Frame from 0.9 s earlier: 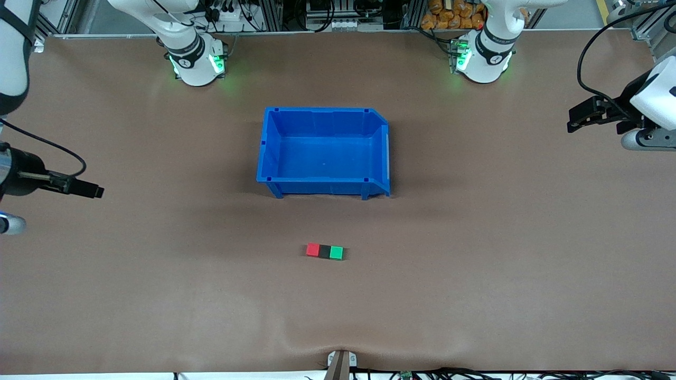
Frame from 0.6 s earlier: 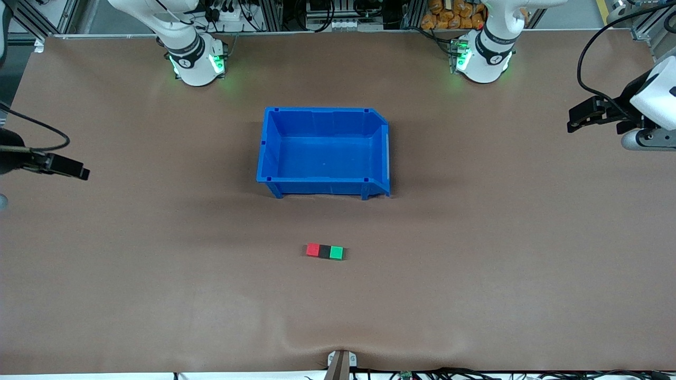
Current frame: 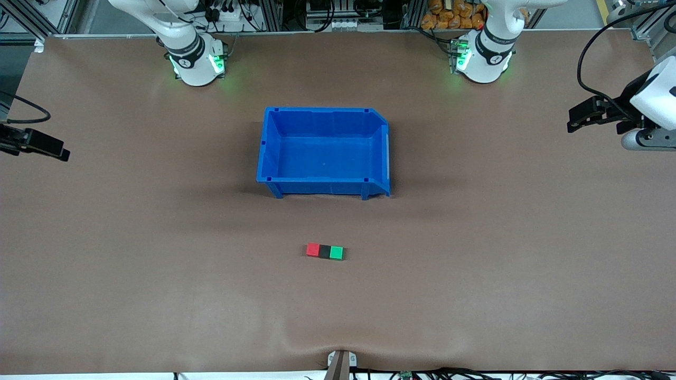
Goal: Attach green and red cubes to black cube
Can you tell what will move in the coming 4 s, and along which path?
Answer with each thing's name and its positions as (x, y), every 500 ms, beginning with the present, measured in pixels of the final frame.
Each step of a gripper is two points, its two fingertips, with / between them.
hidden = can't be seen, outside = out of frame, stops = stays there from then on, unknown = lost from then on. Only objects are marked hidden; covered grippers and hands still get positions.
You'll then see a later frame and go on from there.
robot's right gripper: (22, 151)/(67, 156) (19, 136)/(64, 140) (34, 126)/(77, 129) stops

